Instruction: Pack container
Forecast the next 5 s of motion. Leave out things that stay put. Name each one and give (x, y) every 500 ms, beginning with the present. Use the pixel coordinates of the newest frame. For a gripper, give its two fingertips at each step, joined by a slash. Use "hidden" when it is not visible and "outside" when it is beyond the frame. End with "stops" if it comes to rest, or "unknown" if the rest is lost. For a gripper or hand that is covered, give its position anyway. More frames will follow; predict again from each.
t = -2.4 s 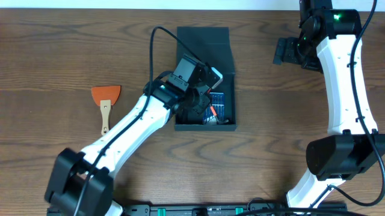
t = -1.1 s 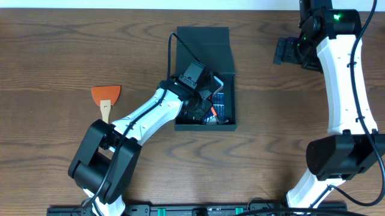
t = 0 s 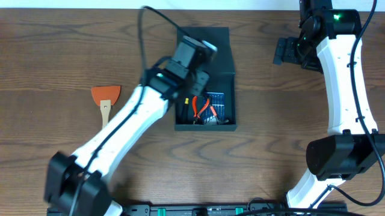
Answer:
robot's left gripper: (186, 68)/(195, 73) (107, 93)/(126, 92) (92, 104)/(118, 99) (97, 123)/(121, 119) (99, 121)/(122, 115) (103, 120)/(124, 114) (100, 119)/(122, 114) (102, 117)/(120, 116) (106, 117)/(117, 116) (110, 117)/(113, 116) (111, 116)/(112, 116)

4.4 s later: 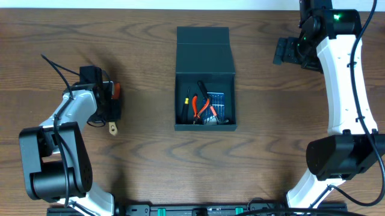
orange scraper with wooden handle: (108, 105) (110, 104) (106, 94) (110, 82) (136, 79) (166, 81) (196, 83) (204, 87) (206, 93) stops
robot's left gripper: (108, 117)/(114, 116) (111, 116)/(112, 116) (106, 106)/(107, 106) (105, 93)/(107, 93) (142, 92)/(143, 93) (179, 96)/(180, 97) (189, 98)/(190, 99) (196, 102)/(196, 102) (196, 105)/(197, 106) stops

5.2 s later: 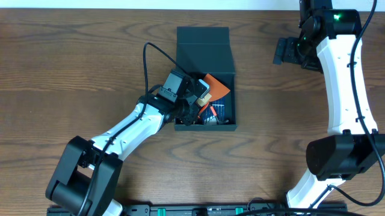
orange scraper with wooden handle: (206, 95) (202, 101) stops
robot's left gripper: (196, 107)/(197, 108) (193, 104)/(200, 110) (198, 88)/(207, 95) (182, 69)/(194, 71) (132, 85)/(146, 80) (106, 91)/(120, 85) (120, 92)/(134, 89) (128, 83)/(148, 80) (124, 80)/(142, 76) (124, 78)/(140, 74) (127, 78)/(142, 74)
robot's right gripper: (281, 61)/(314, 67) (281, 61)/(314, 67) (281, 61)/(314, 67) (281, 61)/(314, 67) (273, 49)/(302, 57) (282, 49)/(287, 50) (273, 77)/(273, 77) (249, 72)/(249, 72) (245, 85)/(245, 85) (236, 83)/(236, 83) (242, 75)/(242, 75)

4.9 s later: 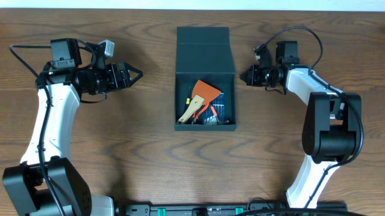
dark box with hinged lid: (205, 79) (205, 79) (205, 79) (205, 79) (205, 79) (205, 79) (205, 79) (205, 79) (205, 79) (205, 79) (206, 71)
robot's left gripper: (125, 78)/(141, 74) (128, 77)/(143, 74) (128, 77)/(143, 74) (128, 78)/(143, 74) (135, 76)/(140, 73) (143, 62)/(144, 62) (160, 68)/(161, 67) (167, 68)/(167, 68) (177, 65)/(177, 65) (178, 63)/(178, 63) (179, 56)/(179, 56)
robot's right gripper: (241, 76)/(241, 76) (237, 73)/(237, 73) (235, 70)/(235, 70) (232, 71)/(232, 71) (231, 72)/(231, 72) (231, 72)/(231, 72) (231, 72)/(231, 72) (231, 72)/(231, 72) (230, 72)/(230, 72) (227, 69)/(227, 69) (227, 62)/(227, 62)

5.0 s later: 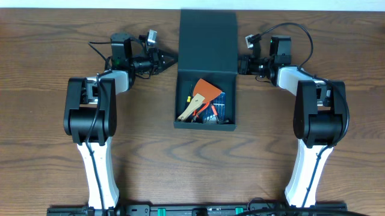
dark box with hinged lid: (206, 71) (208, 71) (210, 70) (210, 83) (208, 97) (208, 103) stops
robot's left gripper: (179, 56)/(179, 56) (180, 53)/(180, 53) (180, 50)/(180, 50) (180, 48)/(180, 48) (186, 51)/(186, 50) (186, 52)/(186, 48) (160, 47)/(157, 35) (131, 35)/(125, 23) (95, 14)/(88, 6) (93, 14)/(85, 5) (94, 15)/(84, 4)
robot's right gripper: (227, 62)/(227, 62) (229, 54)/(229, 54) (231, 49)/(231, 49) (232, 54)/(232, 54) (229, 56)/(229, 56) (218, 53)/(233, 50) (225, 47)/(244, 43) (238, 43)/(263, 37) (252, 54)/(282, 49) (270, 77)/(306, 73) (272, 79)/(272, 79)

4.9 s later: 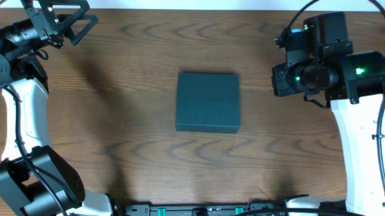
robot's right gripper: (274, 78)/(274, 78) (253, 83)/(287, 75) (253, 83)/(287, 75) (253, 83)/(287, 75) (265, 68)/(305, 58) (287, 74)/(336, 60) (288, 102)/(334, 91) (286, 112)/(329, 105) (283, 114)/(323, 110) (279, 114)/(315, 111) (275, 115)/(309, 113)

